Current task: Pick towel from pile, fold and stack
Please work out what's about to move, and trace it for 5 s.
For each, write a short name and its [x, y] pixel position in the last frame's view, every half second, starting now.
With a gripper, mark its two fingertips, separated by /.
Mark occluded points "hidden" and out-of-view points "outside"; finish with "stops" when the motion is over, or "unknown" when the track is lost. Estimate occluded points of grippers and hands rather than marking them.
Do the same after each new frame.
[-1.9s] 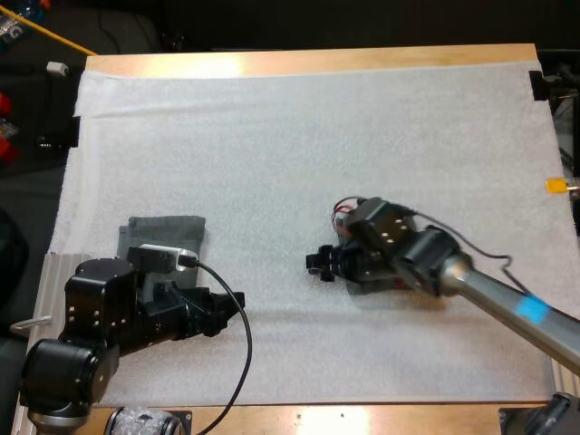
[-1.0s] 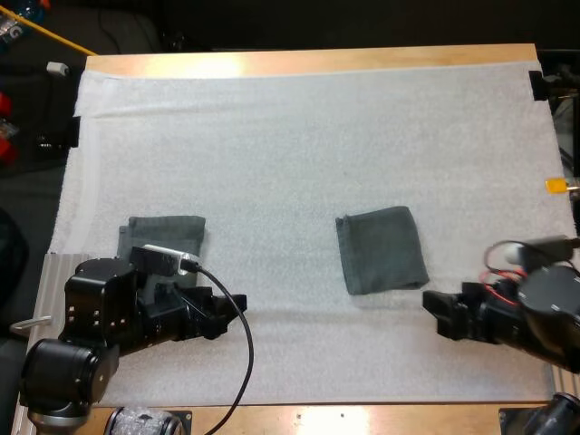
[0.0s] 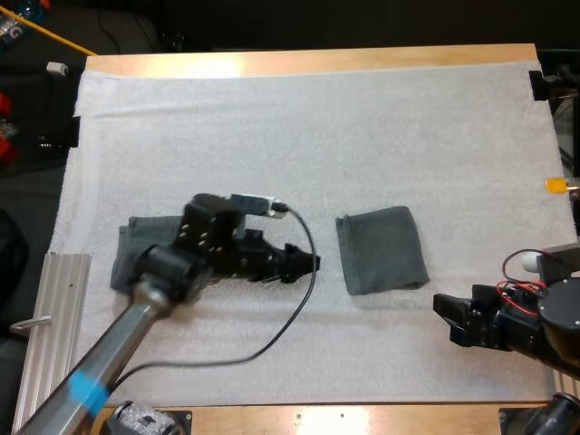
folded dark grey towel: [382, 251] [382, 251] [382, 251] [382, 251] [383, 251] [386, 250] [363, 244] [274, 235] [185, 239] [159, 241] [154, 246]
robot's left gripper: [294, 255]/[325, 253] [311, 260]/[340, 244] [313, 260]/[341, 242] [332, 269]/[360, 250] [362, 270]/[392, 252] [375, 265]/[391, 255] [366, 251]/[367, 250] [279, 233]/[281, 233] [186, 236]/[188, 236] [162, 234]/[164, 233] [139, 239]/[152, 238]

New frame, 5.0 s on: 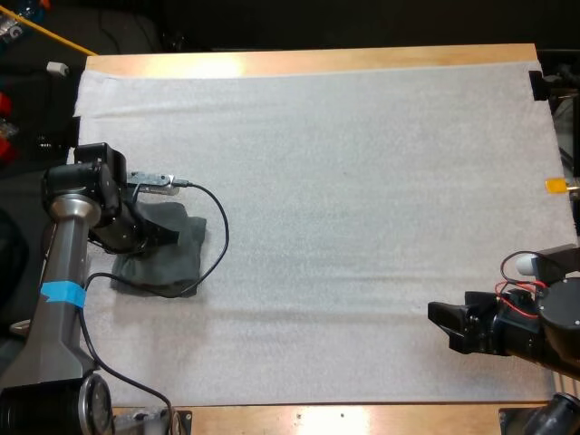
robot's left gripper: [139, 239]/[152, 238] [118, 244]/[155, 240] [136, 259]/[171, 253] [154, 265]/[187, 258] [154, 218]/[186, 211] [164, 226]/[194, 217] [156, 194]/[187, 185] [133, 186]/[169, 179] [126, 204]/[165, 198] [153, 214]/[191, 213] [148, 215]/[188, 217]
robot's right gripper: [428, 308]/[463, 286] [428, 308]/[463, 286] [417, 314]/[448, 289] [412, 308]/[442, 282] [412, 308]/[442, 282] [412, 308]/[442, 282] [412, 308]/[442, 282] [413, 297]/[446, 273] [385, 238]/[422, 218] [483, 194]/[528, 187] [565, 218]/outside

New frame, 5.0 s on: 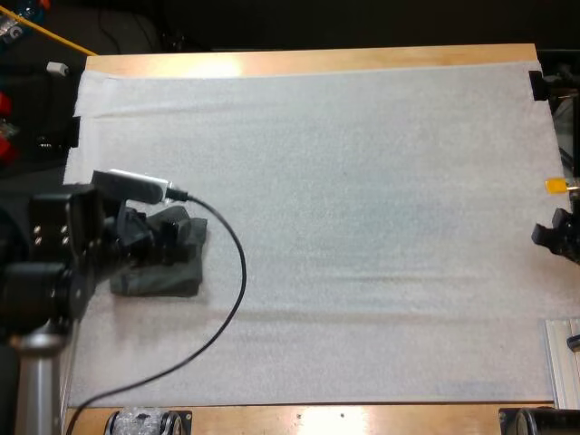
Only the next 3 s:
robot's left gripper: [148, 215]/[188, 217] [99, 248]/[148, 252] [93, 313]/[142, 317] [107, 365]/[154, 369] [111, 350]/[157, 355] [126, 313]/[169, 319] [127, 311]/[170, 316]
robot's right gripper: [565, 218]/outside outside [576, 320]/outside [575, 360]/outside [562, 336]/outside [545, 311]/outside [533, 311]/outside

